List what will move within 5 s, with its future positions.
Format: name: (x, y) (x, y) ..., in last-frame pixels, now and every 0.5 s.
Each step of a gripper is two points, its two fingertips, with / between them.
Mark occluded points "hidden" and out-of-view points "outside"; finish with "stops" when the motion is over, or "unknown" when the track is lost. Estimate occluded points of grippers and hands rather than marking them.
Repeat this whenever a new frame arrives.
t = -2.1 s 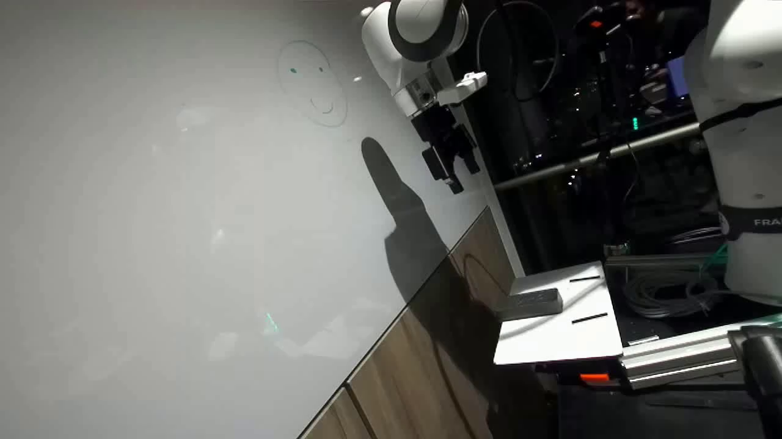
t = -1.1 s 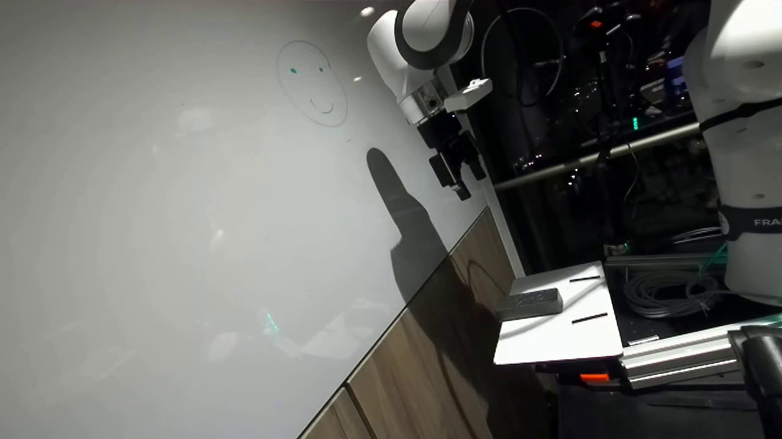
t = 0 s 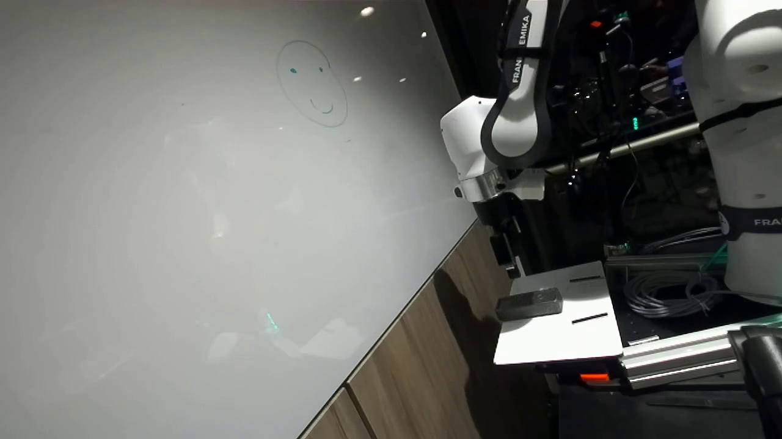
gripper: (516, 253)/(514, 274) (526, 276)/(520, 301) (524, 279)/(520, 305) (527, 283)/(523, 308) (532, 294)/(530, 322) (519, 296)/(518, 324) (499, 283)/(497, 309) (525, 288)/(525, 316) (526, 293)/(528, 322) (512, 282)/(514, 311) (502, 259)/(503, 288)

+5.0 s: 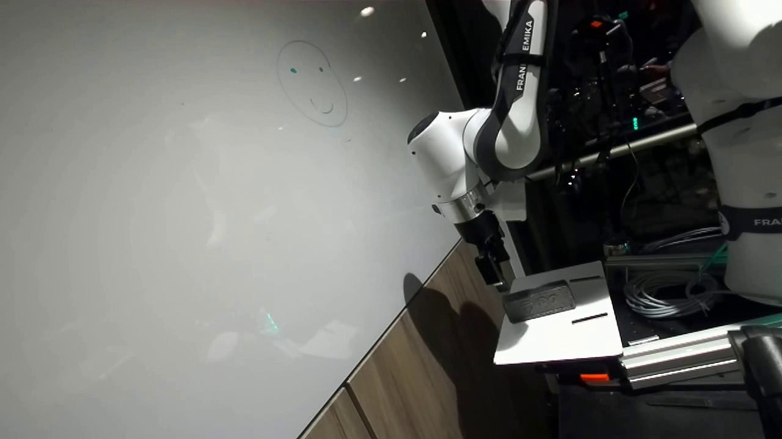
gripper: (502, 259)/(503, 288) (508, 255)/(507, 283) (521, 262)/(522, 290) (521, 255)/(521, 283) (521, 255)/(523, 282) (528, 264)/(533, 293) (529, 274)/(537, 303) (512, 276)/(519, 301) (506, 267)/(513, 289) (513, 265)/(519, 287) (520, 271)/(526, 293)

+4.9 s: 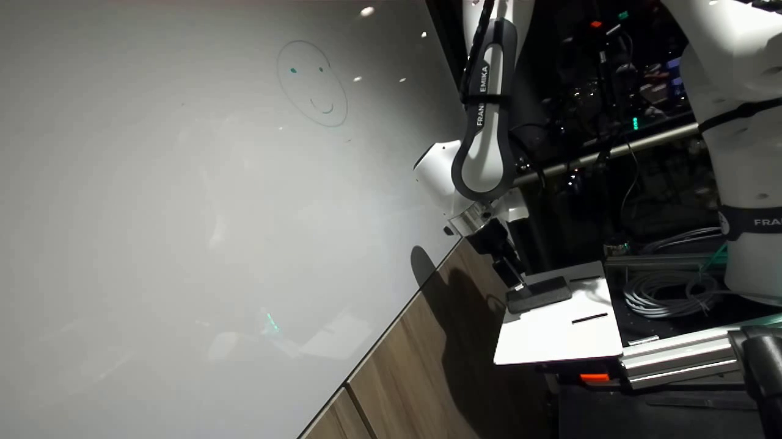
dark whiteboard eraser: (538, 294) (538, 294) (538, 294) (538, 294) (538, 294) (538, 292) (540, 290) (543, 289) (516, 266) (463, 226) (415, 186)
gripper: (520, 271)/(526, 292) (525, 277)/(531, 299) (530, 282)/(536, 305) (530, 286)/(538, 309) (523, 286)/(531, 308) (521, 288)/(525, 304) (522, 288)/(526, 301) (530, 290)/(537, 304) (496, 270)/(504, 285) (440, 219)/(446, 234) (399, 178)/(401, 191)

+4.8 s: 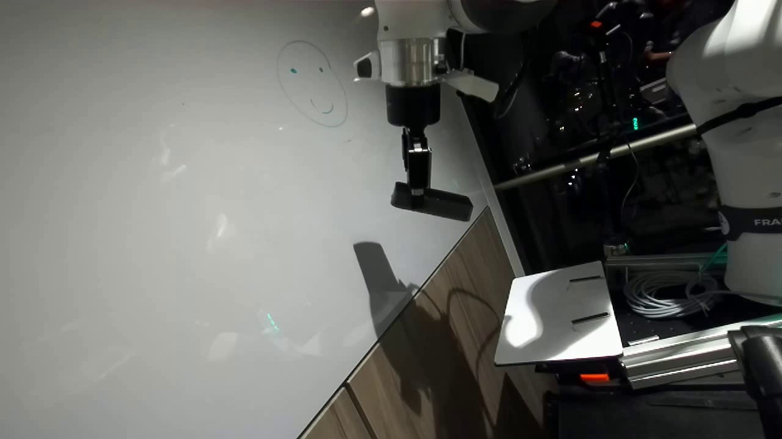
dark whiteboard eraser: (431, 201) (390, 164) (349, 107) (327, 85) (317, 91) (302, 76) (293, 62) (300, 72) (318, 106) (335, 140) (343, 157)
gripper: (414, 193)/(418, 206) (377, 157)/(377, 169) (335, 93)/(331, 101) (318, 61)/(310, 68) (307, 82)/(299, 90) (304, 76)/(296, 85) (282, 40)/(272, 46) (302, 61)/(293, 69) (337, 121)/(331, 130) (345, 152)/(340, 162) (336, 143)/(330, 153)

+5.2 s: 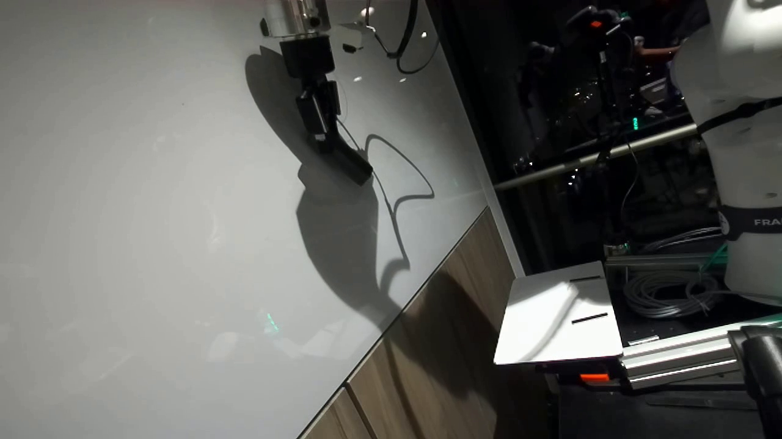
dark whiteboard eraser: (340, 154) (293, 88) (275, 40) (299, 70) (323, 100) (347, 128) (365, 121) (357, 105) (336, 81) (309, 56) (312, 50)
gripper: (334, 140)/(328, 151) (285, 64)/(276, 70) (274, 23)/(263, 27) (291, 62)/(282, 69) (315, 103)/(308, 112) (342, 115)/(335, 125) (360, 107)/(352, 115) (361, 99)/(352, 107) (331, 66)/(321, 72) (305, 38)/(293, 43) (308, 37)/(296, 42)

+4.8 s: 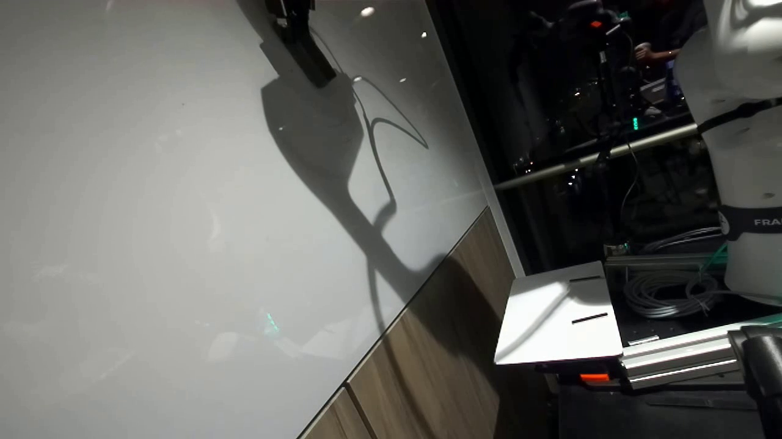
dark whiteboard eraser: (305, 52) (322, 47) (336, 68) (349, 92) (339, 114) (332, 116) (311, 88) (290, 59) (295, 89) (302, 122) (311, 126)
gripper: (305, 38)/(293, 43) (319, 33)/(308, 38) (337, 38)/(326, 43) (345, 78)/(336, 85) (337, 100)/(328, 108) (330, 105)/(321, 113) (302, 77)/(291, 84) (287, 42)/(275, 46) (293, 55)/(281, 60) (299, 109)/(290, 117) (308, 117)/(300, 127)

